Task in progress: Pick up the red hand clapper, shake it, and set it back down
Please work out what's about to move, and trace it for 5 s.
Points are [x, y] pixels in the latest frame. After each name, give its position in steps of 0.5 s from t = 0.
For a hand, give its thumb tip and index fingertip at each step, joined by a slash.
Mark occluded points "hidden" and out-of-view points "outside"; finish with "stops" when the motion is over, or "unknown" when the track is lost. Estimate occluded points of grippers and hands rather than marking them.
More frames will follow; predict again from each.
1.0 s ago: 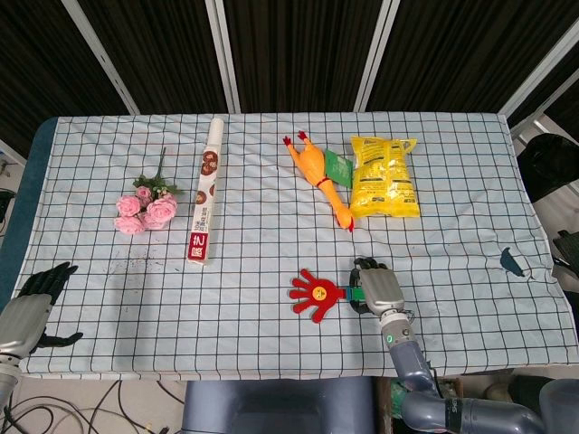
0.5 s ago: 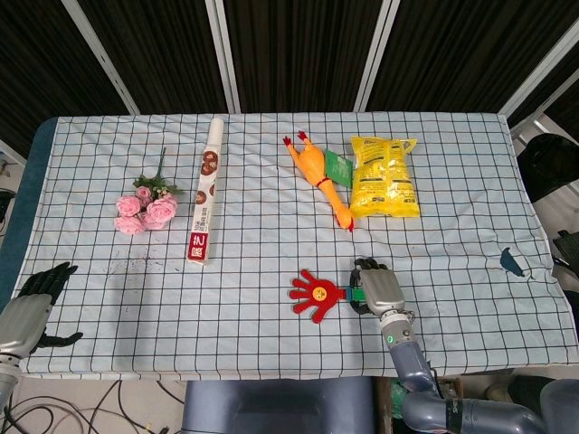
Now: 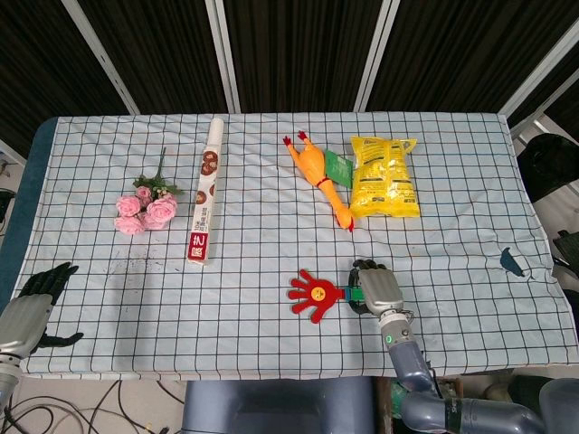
red hand clapper with green handle: [341, 294] [340, 291] [338, 288] [340, 271] [356, 222] [353, 268] [347, 237] [354, 238] [359, 264] [369, 217] [353, 257]
right robot hand: [350, 295]/[353, 278] [350, 293]/[351, 281] [348, 292]/[350, 281] [349, 281]/[353, 270] [363, 241]/[369, 228] [364, 279]/[367, 268] [356, 254]/[359, 241] [362, 257]/[366, 242] [371, 276]/[374, 263] [373, 238]/[381, 223] [366, 269]/[370, 257]

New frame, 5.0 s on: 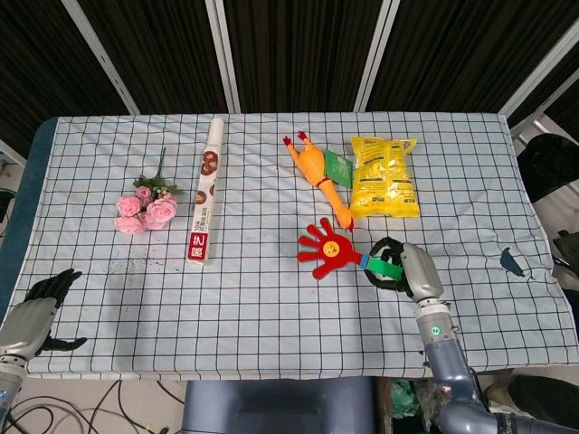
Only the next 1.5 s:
red hand clapper with green handle: [353, 257] [356, 276] [361, 282] [362, 283]
right robot hand: [366, 269]/[370, 257] [367, 285]/[370, 273] [378, 298]/[382, 248] [421, 303]/[427, 242]

